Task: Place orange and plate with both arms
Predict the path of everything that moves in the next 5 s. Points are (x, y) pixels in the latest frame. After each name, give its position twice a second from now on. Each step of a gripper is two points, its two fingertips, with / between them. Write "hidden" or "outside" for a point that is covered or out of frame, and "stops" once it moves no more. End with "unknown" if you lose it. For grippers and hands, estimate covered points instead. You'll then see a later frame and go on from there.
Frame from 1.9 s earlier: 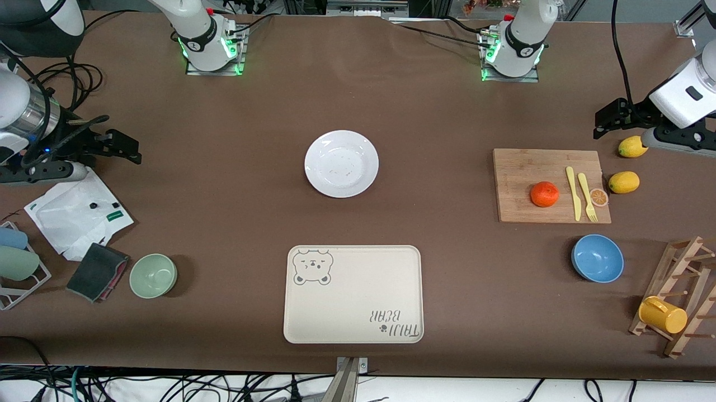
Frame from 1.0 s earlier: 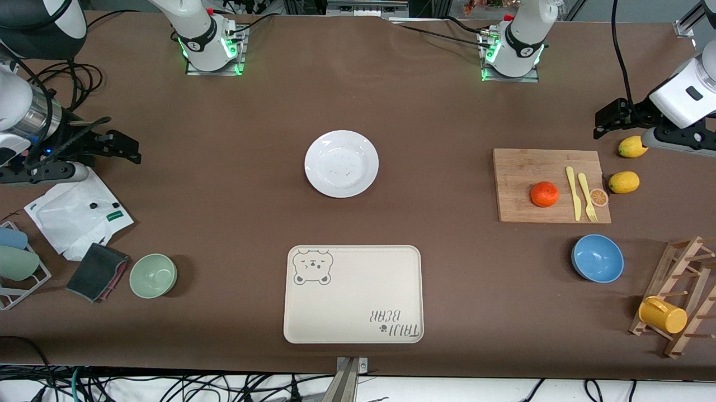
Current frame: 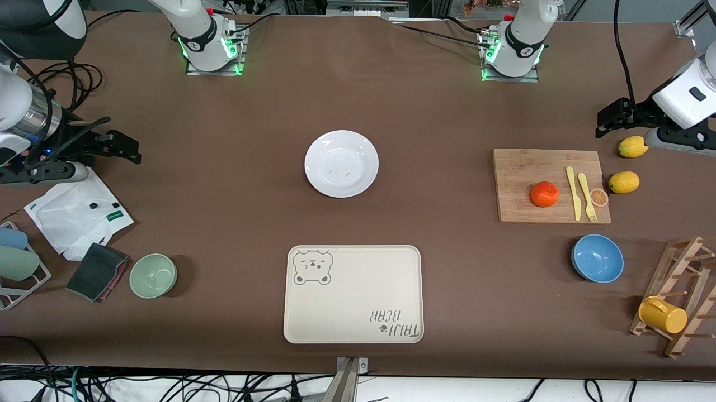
orange: (545, 194) (545, 194) (545, 194) (545, 194) (545, 194) (545, 194) (545, 194) (545, 194) (545, 194) (542, 196) (512, 184)
robot's left gripper: (598, 134)/(643, 142) (600, 135)/(644, 142) (591, 149)/(632, 155) (573, 186)/(609, 190) (555, 192)/(587, 196) (542, 190)/(572, 194) (536, 190)/(566, 194) (533, 191)/(562, 194) (533, 194)/(557, 196) (532, 195)/(556, 197) (517, 189)/(542, 191)

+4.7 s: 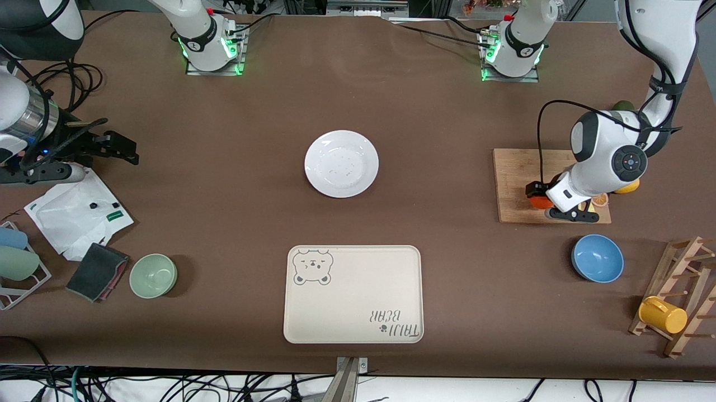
orange: (540, 197) (490, 174) (439, 151) (394, 142) (355, 141) (342, 149) stops
robot's left gripper: (529, 195)/(553, 198) (495, 184)/(522, 184) (431, 156)/(458, 153) (372, 142)/(397, 134) (341, 144)/(363, 135) (332, 152)/(353, 143) (332, 152)/(352, 143) (327, 157)/(351, 147) (328, 165)/(353, 154) (363, 168)/(391, 154) (422, 189)/(456, 183)

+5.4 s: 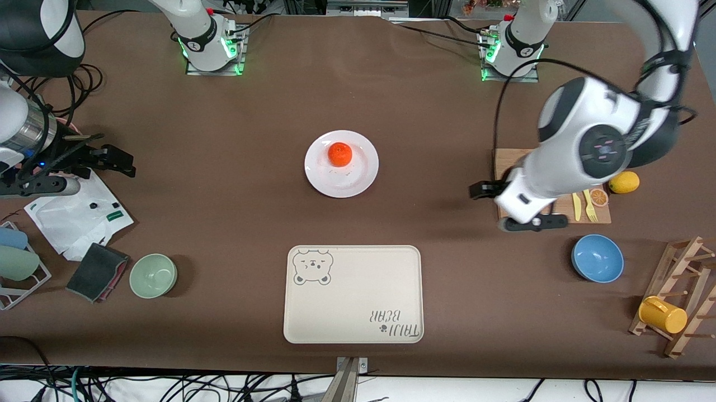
robot's left gripper: (478, 195)/(514, 193) (550, 153)/(593, 148) (578, 154)/(621, 148) (582, 161)/(625, 155) (585, 163)/(628, 157) (583, 155)/(625, 150) (584, 146)/(625, 142) stops
robot's right gripper: (91, 175)/(132, 173) (97, 165)/(137, 163) (126, 168)/(165, 163) (171, 185)/(205, 179) (222, 189)/(251, 184) (259, 180)/(281, 178) (281, 168)/(300, 164) (290, 163)/(309, 158) (291, 163)/(309, 155) (293, 163)/(310, 156) (298, 161)/(311, 156)

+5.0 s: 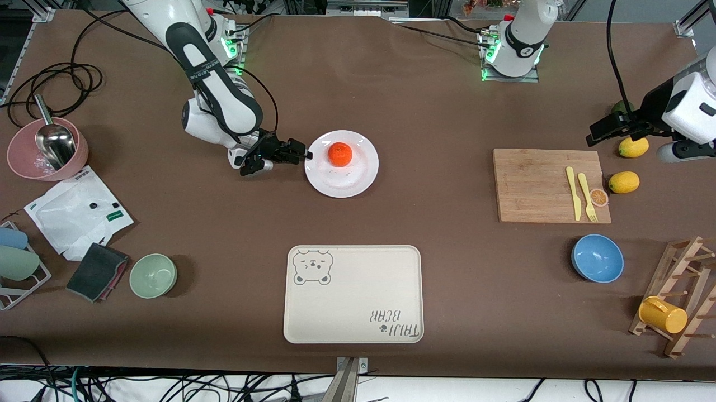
orange: (340, 154) (340, 154) (340, 154) (338, 153) (341, 155) (345, 163) (350, 187) (355, 218) (356, 243) (356, 267) (357, 278)
white plate: (341, 164) (341, 164) (341, 164) (341, 163) (344, 165) (347, 173) (351, 197) (356, 231) (356, 255) (357, 279) (357, 289)
robot's right gripper: (299, 160)/(312, 156) (301, 160)/(312, 156) (307, 159)/(316, 156) (312, 159)/(315, 158) (315, 160)/(316, 159) (319, 168)/(320, 167) (321, 188)/(322, 187) (325, 219)/(326, 219) (324, 257)/(324, 257) (326, 273)/(327, 273) (329, 271)/(330, 272)

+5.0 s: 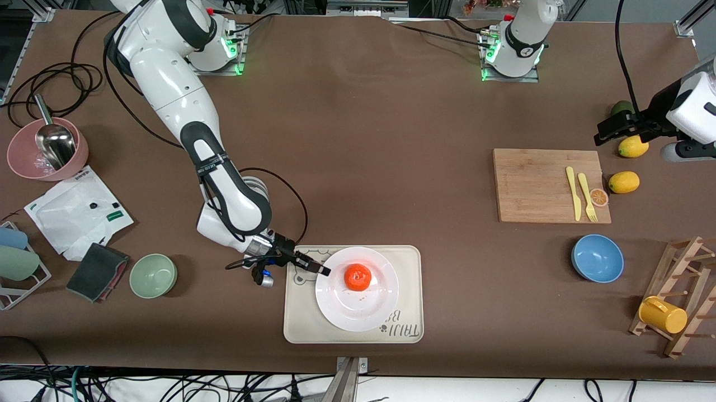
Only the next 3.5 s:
robot's right gripper: (329, 271)/(330, 272) (320, 272)/(327, 276) (308, 265)/(320, 266) (266, 239)/(287, 235) (175, 199)/(204, 186) (121, 159)/(160, 149) (100, 152)/(140, 143) (91, 150)/(133, 141)

